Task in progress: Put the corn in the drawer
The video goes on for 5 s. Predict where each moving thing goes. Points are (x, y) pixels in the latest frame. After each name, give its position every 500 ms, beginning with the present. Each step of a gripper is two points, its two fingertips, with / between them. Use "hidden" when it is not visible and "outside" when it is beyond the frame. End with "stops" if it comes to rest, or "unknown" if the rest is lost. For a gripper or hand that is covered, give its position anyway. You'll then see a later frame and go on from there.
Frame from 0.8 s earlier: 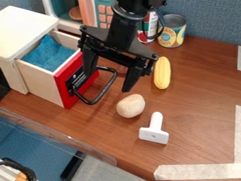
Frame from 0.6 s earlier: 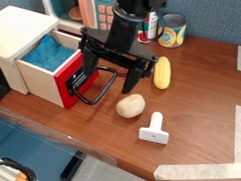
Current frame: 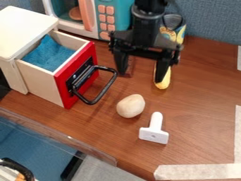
yellow toy corn: (162, 73) (162, 73) (162, 73) (162, 73) (162, 70) (161, 63) (160, 56) (140, 44) (106, 27) (76, 17) (60, 29)
black robot gripper: (122, 74)/(158, 82) (135, 67)/(168, 70) (148, 63)/(178, 63) (156, 66)/(185, 67) (152, 66)/(179, 67) (151, 63)/(175, 62) (150, 59)/(171, 57) (129, 48)/(150, 45) (94, 32)/(118, 29) (63, 23)/(88, 19) (48, 36)/(71, 32)

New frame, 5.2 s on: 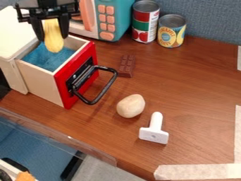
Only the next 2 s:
yellow toy corn: (53, 34) (54, 41) (55, 60) stops
black robot gripper: (42, 41)/(65, 38) (43, 46)/(65, 44) (40, 50)/(72, 47) (46, 32)/(81, 30) (63, 26)/(99, 25)

